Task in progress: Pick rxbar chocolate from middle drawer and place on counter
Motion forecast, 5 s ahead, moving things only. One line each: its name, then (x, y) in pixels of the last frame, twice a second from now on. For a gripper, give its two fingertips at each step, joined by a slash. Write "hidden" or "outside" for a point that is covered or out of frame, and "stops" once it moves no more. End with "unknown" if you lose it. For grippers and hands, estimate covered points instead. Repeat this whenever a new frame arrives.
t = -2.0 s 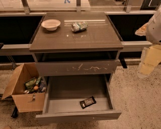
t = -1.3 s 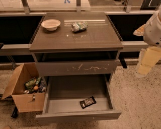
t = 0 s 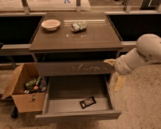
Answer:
robot gripper with yellow fingers: (104, 61)/(115, 90) (102, 70)/(114, 98) (101, 81)/(112, 108) (98, 85)/(109, 110) (96, 84)/(105, 108) (94, 84)/(102, 108) (92, 85)/(99, 107) (90, 87)/(97, 109) (88, 88)/(95, 110) (87, 92)/(92, 108) (86, 95)/(89, 106)

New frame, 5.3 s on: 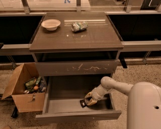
black rxbar chocolate bar: (88, 102) (89, 100) (92, 98) (96, 95) (96, 89) (92, 75) (91, 71) (88, 53) (85, 44) (83, 39) (81, 34)
robot gripper with yellow fingers: (85, 98)/(88, 105) (87, 97)/(89, 104) (90, 94)/(92, 102) (93, 90)/(96, 99) (93, 85)/(95, 94) (87, 71)/(92, 81) (86, 67)/(91, 77) (83, 48)/(87, 59) (82, 39)/(84, 49) (80, 34)/(81, 43) (78, 29)/(79, 38)

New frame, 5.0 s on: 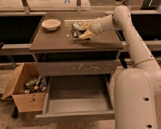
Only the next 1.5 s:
black rxbar chocolate bar: (81, 34) (80, 37) stops
robot gripper with yellow fingers: (78, 29)/(79, 38) (80, 25)/(79, 39) (82, 20)/(82, 42) (84, 17)/(85, 45)

